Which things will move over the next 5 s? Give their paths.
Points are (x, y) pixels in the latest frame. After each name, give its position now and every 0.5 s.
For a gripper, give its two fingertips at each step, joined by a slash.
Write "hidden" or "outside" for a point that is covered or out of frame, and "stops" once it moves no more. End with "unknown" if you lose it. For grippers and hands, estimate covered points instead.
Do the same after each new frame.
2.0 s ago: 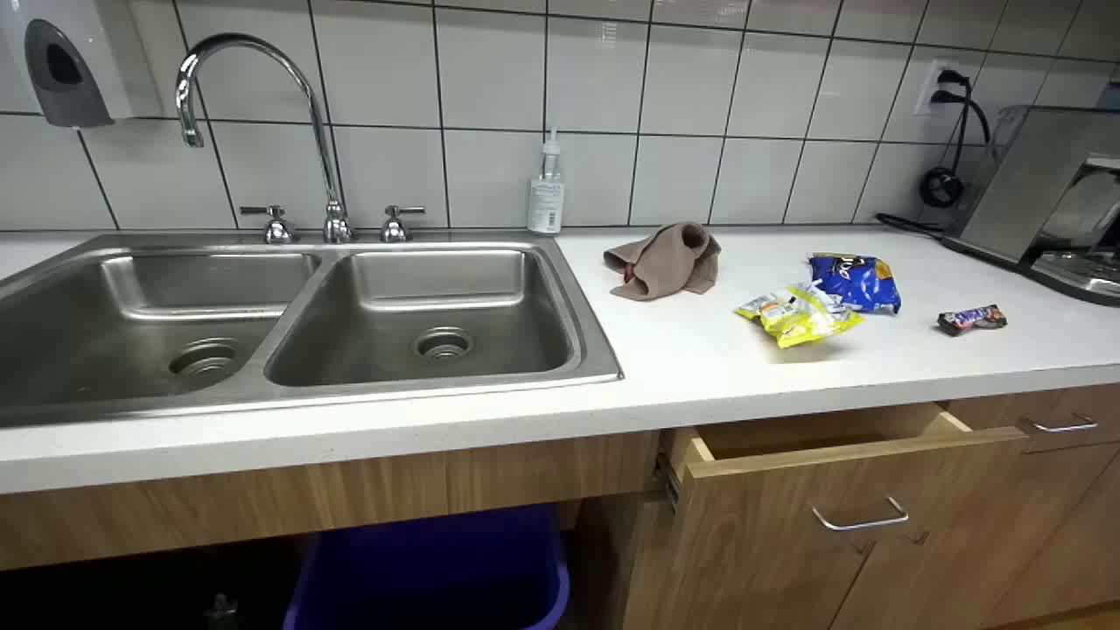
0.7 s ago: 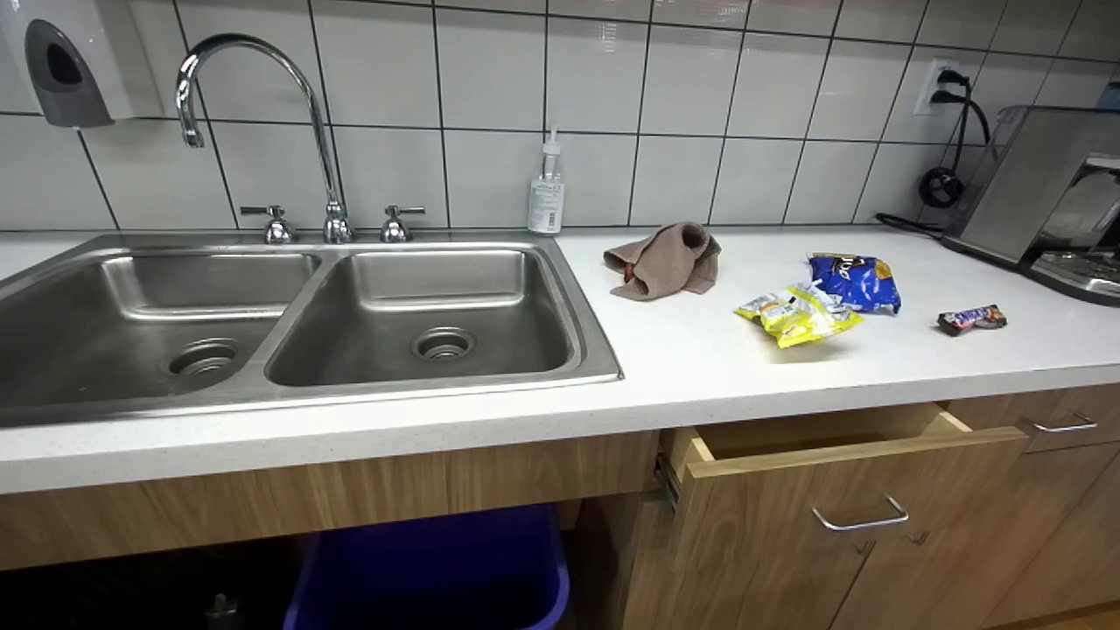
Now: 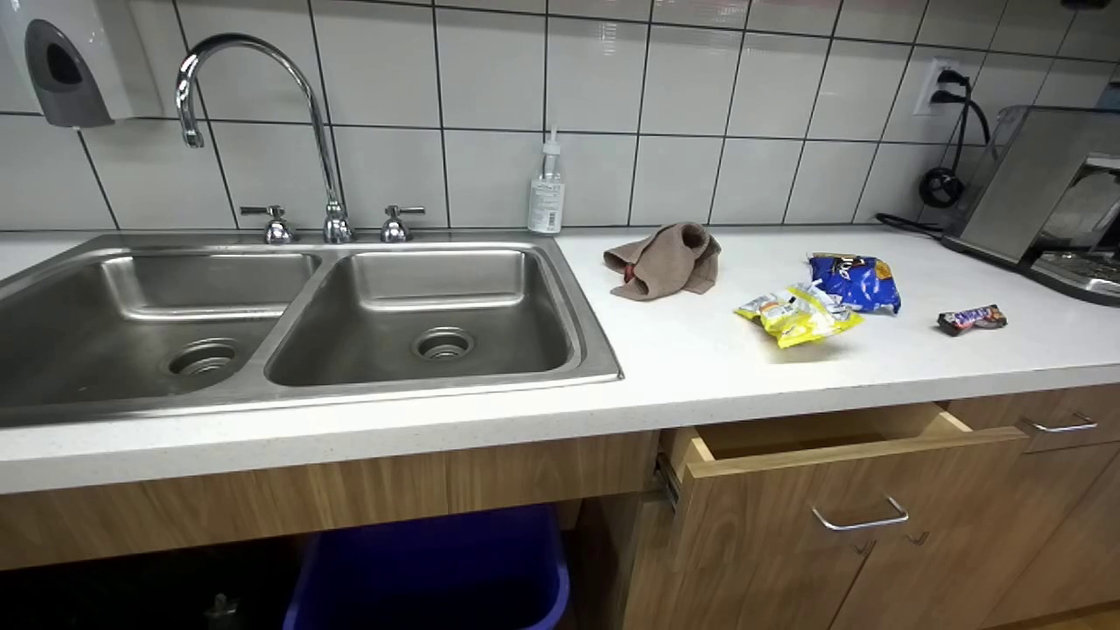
gripper: outside/(1085, 9) outside/(1046, 79) (1118, 170)/(1030, 134) (1100, 206)/(1023, 179) (1063, 233)/(990, 214) (1044, 271)/(973, 258) (1025, 305)/(955, 297) (1001, 335)/(930, 331) (982, 361)/(912, 359) (967, 385)/(898, 387) (955, 405)/(890, 414)

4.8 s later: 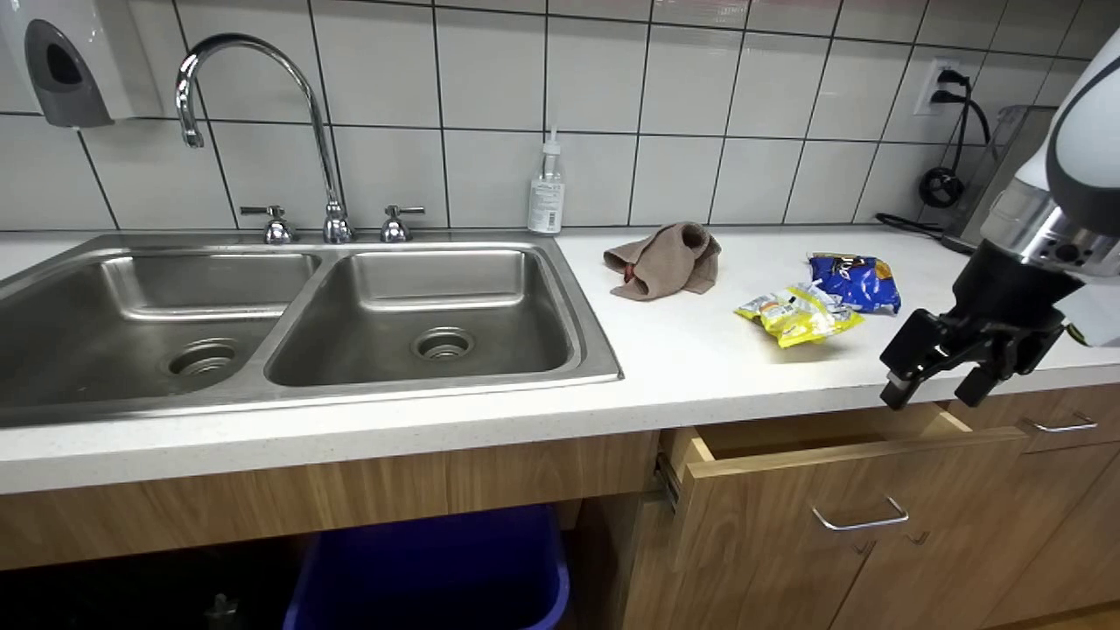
wooden drawer: (837, 483) (837, 483) (837, 483) (837, 483) (837, 483) (837, 483) (838, 484) (847, 492) (860, 502) (874, 512) (885, 521)
gripper: (960, 399)/(893, 405) (944, 411)/(881, 422) (920, 414)/(859, 425) (902, 421)/(842, 431) (887, 425)/(827, 435) (886, 435)/(826, 445) (897, 439)/(836, 448) (916, 451)/(854, 462) (946, 471)/(882, 485) (986, 498)/(917, 514) (1001, 506)/(930, 522)

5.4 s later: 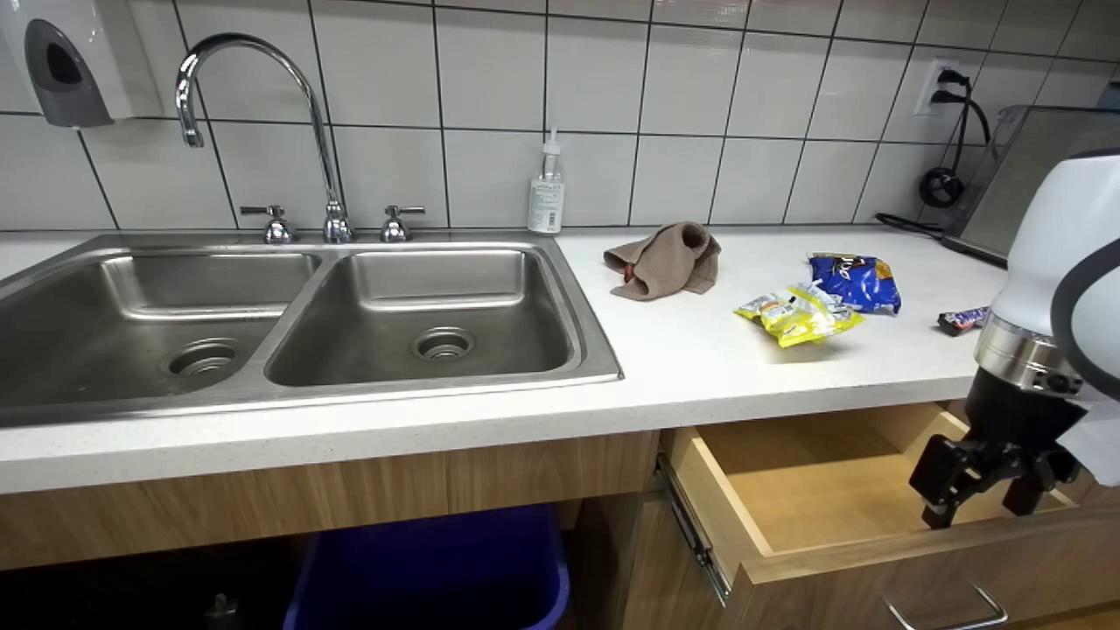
gripper: (1009, 511)/(938, 529) (1022, 520)/(950, 540) (1039, 514)/(964, 533) (1062, 473)/(979, 485) (1033, 404)/(949, 405) (995, 352)/(914, 348) (960, 315)/(883, 310) (905, 294)/(833, 289) (865, 293)/(797, 288) (839, 293)/(774, 287) (824, 292)/(760, 285)

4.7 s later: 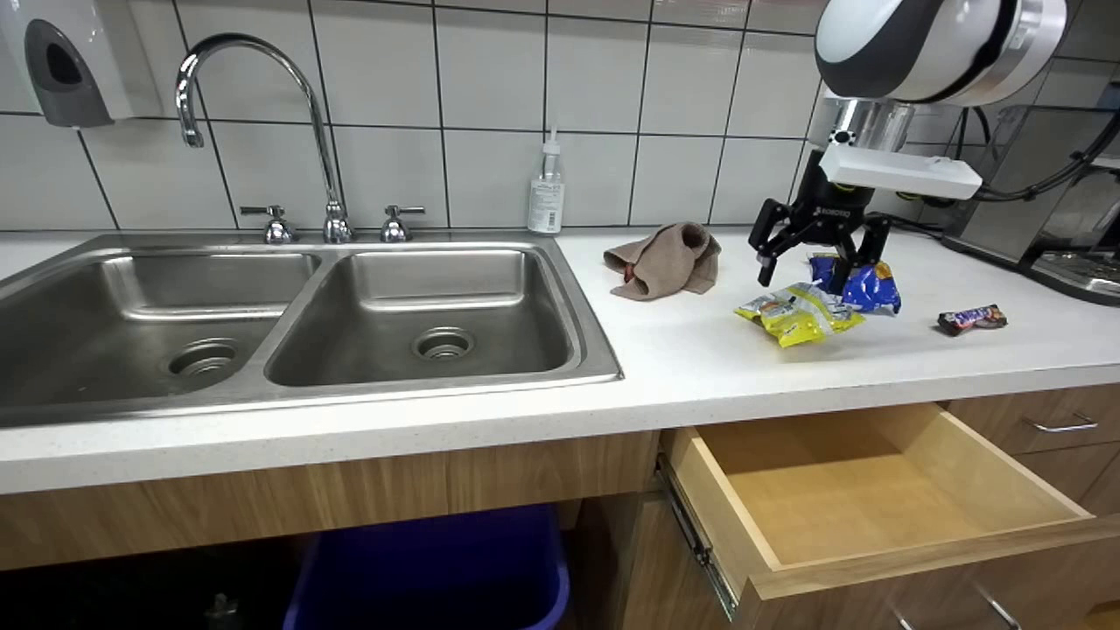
yellow snack bag: (798, 315) (798, 315) (798, 314) (798, 313) (794, 314) (784, 317) (776, 318) (775, 314) (783, 305) (803, 300) (835, 319)
gripper: (831, 292)/(766, 286) (819, 290)/(756, 283) (810, 294)/(748, 288) (806, 290)/(746, 284) (806, 290)/(746, 284) (797, 294)/(752, 289) (778, 296)/(768, 295) (773, 294)/(773, 294) (779, 279)/(778, 279) (800, 271)/(799, 271) (830, 280)/(829, 280)

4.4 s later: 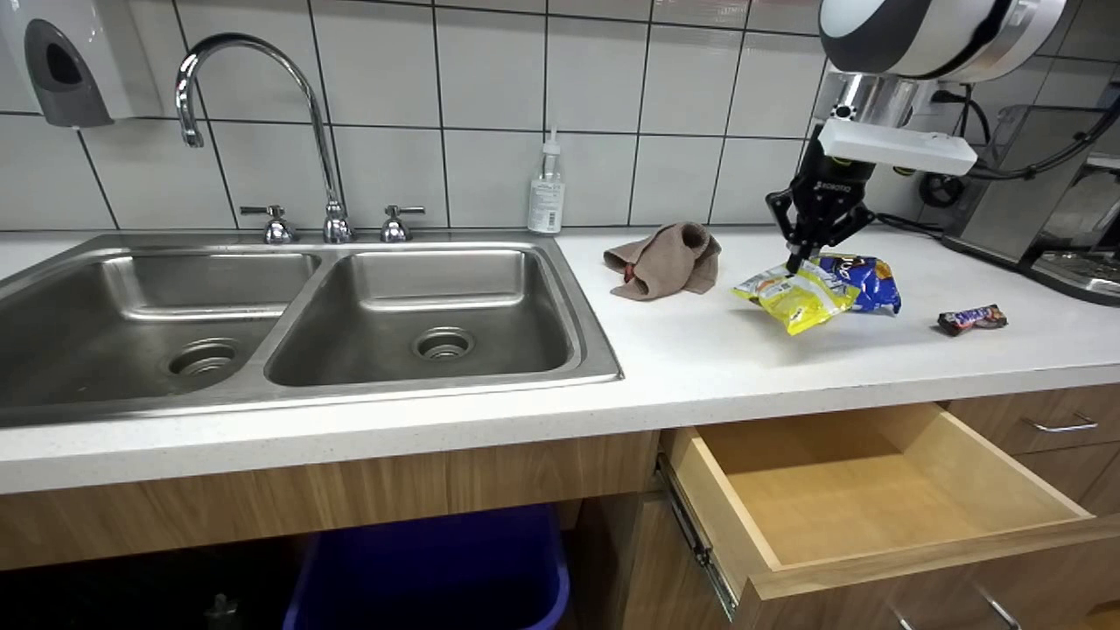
yellow snack bag: (796, 296) (829, 315) (861, 335) (893, 359) (914, 407) (910, 449) (886, 461) (863, 464) (839, 468) (819, 466) (804, 483)
gripper: (795, 272)/(794, 271) (824, 276)/(823, 276) (853, 294)/(853, 294) (878, 320)/(877, 320) (893, 362)/(893, 362) (887, 396)/(886, 396) (866, 409)/(865, 409) (846, 426)/(845, 426) (821, 426)/(821, 425) (806, 425)/(806, 424) (797, 420)/(790, 420)

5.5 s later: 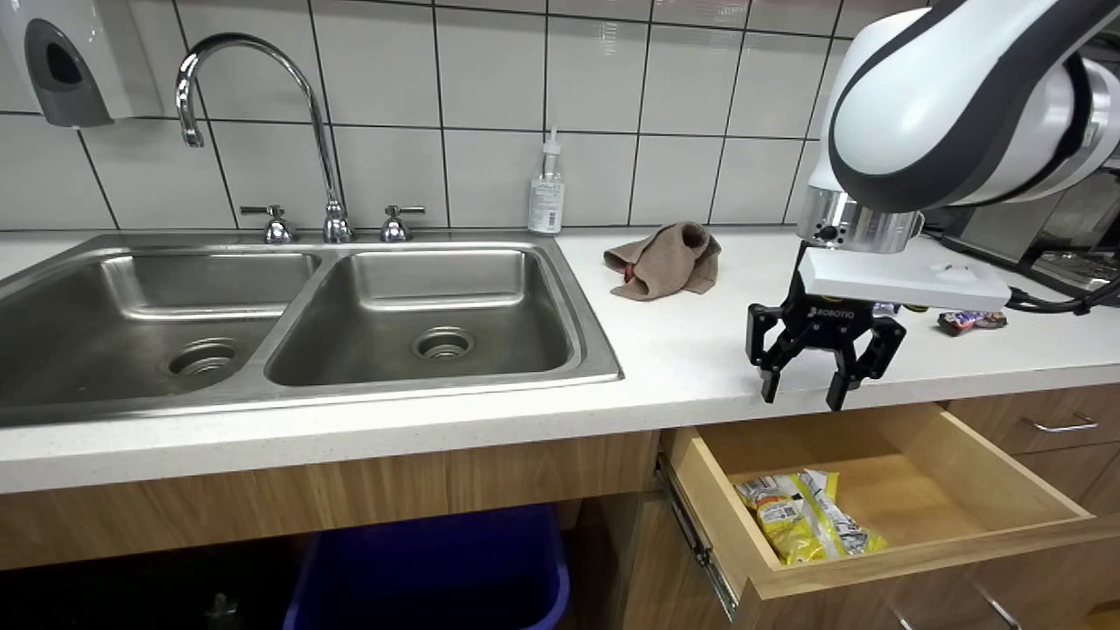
gripper: (827, 405)/(769, 400) (860, 370)/(777, 361) (882, 337)/(799, 325) (888, 304)/(807, 289) (885, 275)/(809, 256) (888, 265)/(817, 243) (890, 262)/(823, 239) (888, 264)/(826, 240) (888, 265)/(829, 241) (885, 263)/(830, 238) (878, 267)/(824, 243)

